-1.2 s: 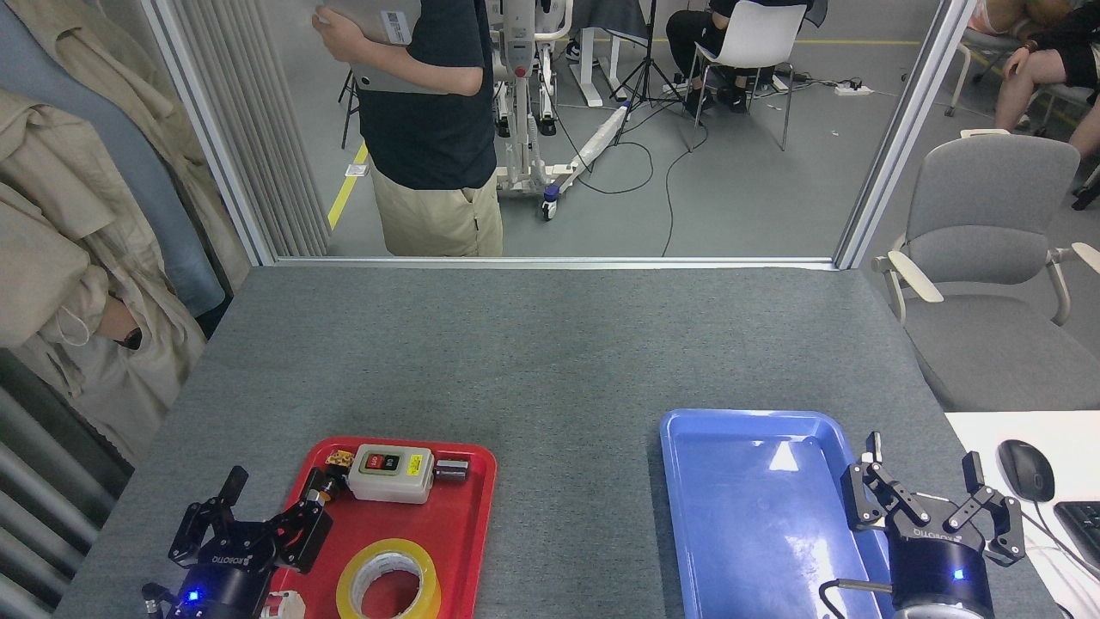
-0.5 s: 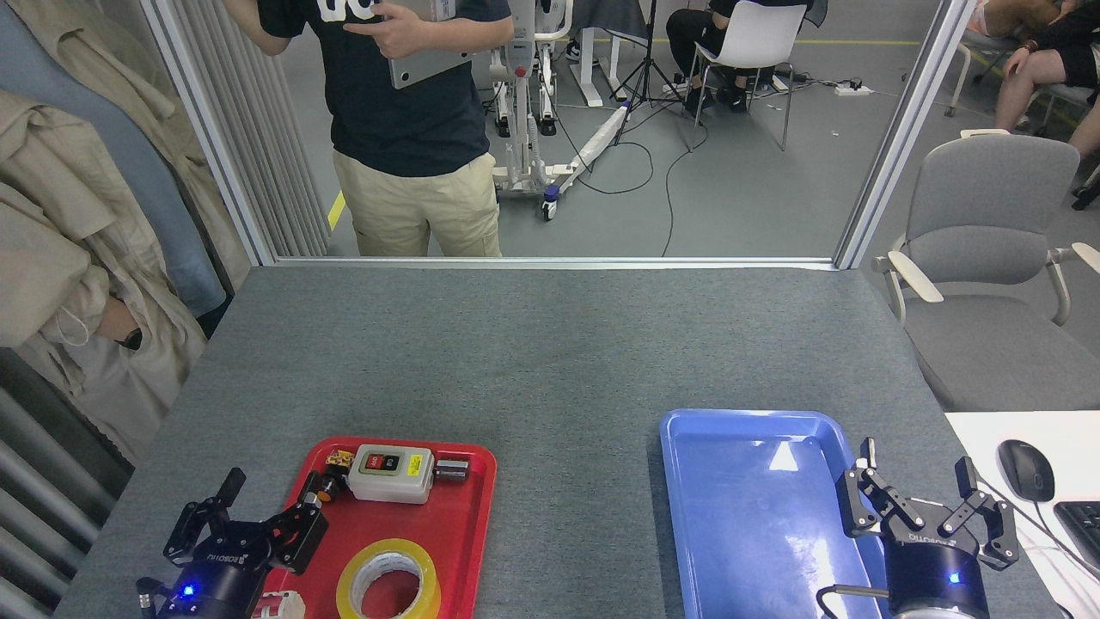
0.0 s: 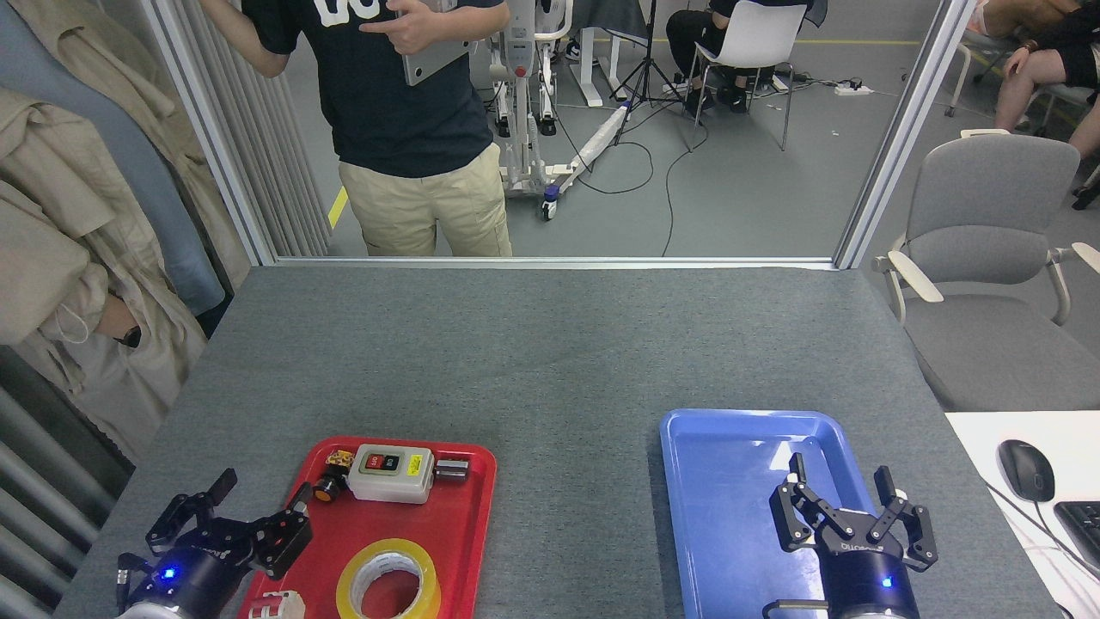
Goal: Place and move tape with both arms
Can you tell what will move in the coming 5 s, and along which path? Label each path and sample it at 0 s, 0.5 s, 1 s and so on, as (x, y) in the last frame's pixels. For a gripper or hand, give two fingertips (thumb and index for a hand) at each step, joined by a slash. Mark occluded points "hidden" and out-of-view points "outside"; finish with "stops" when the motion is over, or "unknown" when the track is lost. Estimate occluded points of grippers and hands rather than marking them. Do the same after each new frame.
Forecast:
yellow tape roll: (388, 585) (388, 585) (388, 585) (388, 585) (389, 585) (425, 556) (476, 528) (544, 517) (542, 515) (553, 524) (551, 528)
hand of person in dark T-shirt on the left: outside outside outside outside (356, 194)/(349, 203) (361, 196)/(354, 206) (360, 154)/(360, 165) (329, 13)/(341, 26) (279, 11)/(268, 29) (323, 2)/(330, 13) (260, 11)/(282, 23)
hand of person in dark T-shirt on the right: (388, 3)/(359, 27) (397, 7)/(367, 27) (399, 9)/(370, 27) (402, 9)/(373, 27) (402, 10)/(373, 27) (404, 8)/(375, 26) (405, 6)/(376, 25) (416, 4)/(388, 25) (448, 1)/(422, 11) (449, 0)/(439, 5) (427, 0)/(407, 8)
hand of person in beige coat on the left: outside outside outside (80, 159)/(99, 156) (51, 161)/(61, 180) (47, 164)/(52, 189) (50, 156)/(65, 180) (67, 123)/(131, 122) (86, 132)/(143, 127) stops
hand of person in beige coat on the right: outside outside outside (224, 67)/(236, 82) (242, 41)/(271, 27) (231, 41)/(252, 30) (220, 48)/(234, 46) (206, 76)/(217, 96) (179, 101)/(189, 121) stops
robot's left gripper: (237, 472)/(306, 484) (300, 476)/(347, 521) (336, 483)/(380, 524) (344, 505)/(389, 547) (342, 539)/(375, 574) (389, 562)/(389, 562) (467, 488)/(467, 488) (533, 503)/(533, 503) (530, 501)/(530, 501) (541, 511)/(543, 511) (532, 511)/(543, 515)
robot's right gripper: (876, 467)/(797, 456) (833, 474)/(757, 467) (824, 470)/(749, 468) (826, 466)/(750, 468) (836, 466)/(760, 468) (839, 483)/(763, 484) (839, 482)/(764, 486) (739, 488)/(682, 534) (628, 524)/(584, 594) (561, 539)/(530, 595) (550, 551)/(535, 577)

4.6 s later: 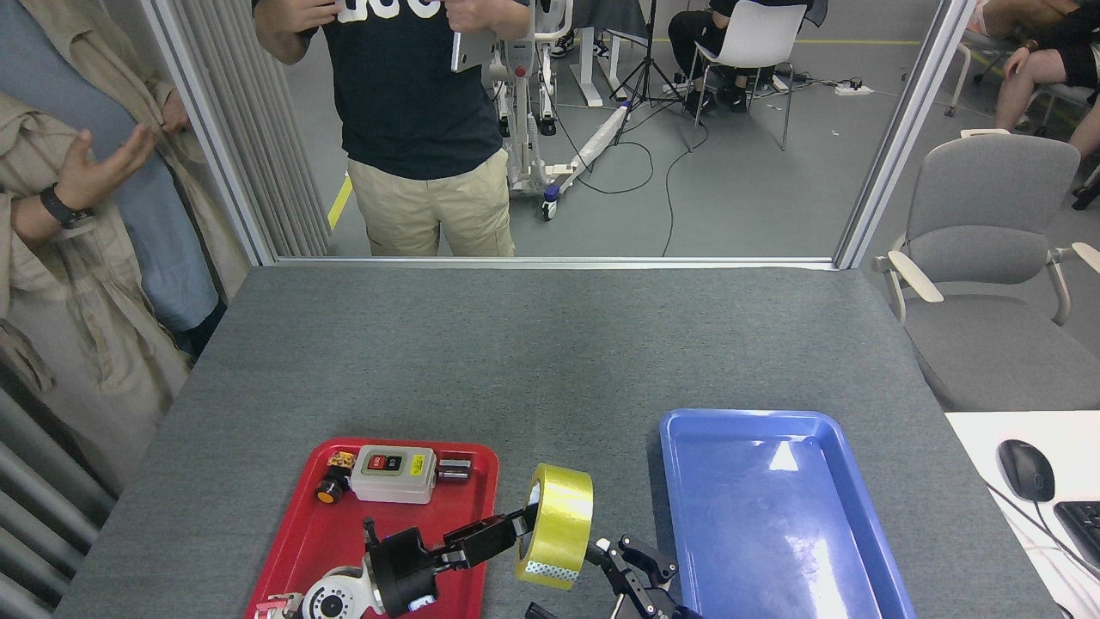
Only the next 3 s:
yellow tape roll: (555, 526) (550, 528) (623, 477) (718, 467) (784, 504) (771, 511) (765, 511)
hand of person in dark T-shirt on the left: (327, 2)/(337, 12) (243, 14)/(269, 26) (239, 25)/(270, 16) (240, 31)/(275, 10) (247, 23)/(277, 14) (254, 12)/(279, 16) (260, 6)/(287, 13)
hand of person in dark T-shirt on the right: (452, 0)/(445, 5) (422, 0)/(398, 9) (411, 0)/(388, 12) stops
hand of person in beige coat on the left: (86, 132)/(144, 126) (84, 134)/(139, 127) (83, 135)/(136, 126) (93, 138)/(135, 126) (103, 141)/(131, 126) (109, 141)/(138, 126) (117, 145)/(144, 131)
robot's left gripper: (542, 511)/(544, 511) (527, 510)/(539, 514) (452, 462)/(455, 457) (330, 456)/(396, 458) (352, 471)/(420, 478) (337, 444)/(408, 453) (326, 453)/(395, 456)
robot's right gripper: (555, 544)/(529, 590) (547, 555)/(535, 576) (557, 539)/(553, 545) (697, 467)/(687, 469) (775, 513)/(728, 519) (789, 517)/(722, 524) (833, 443)/(758, 446)

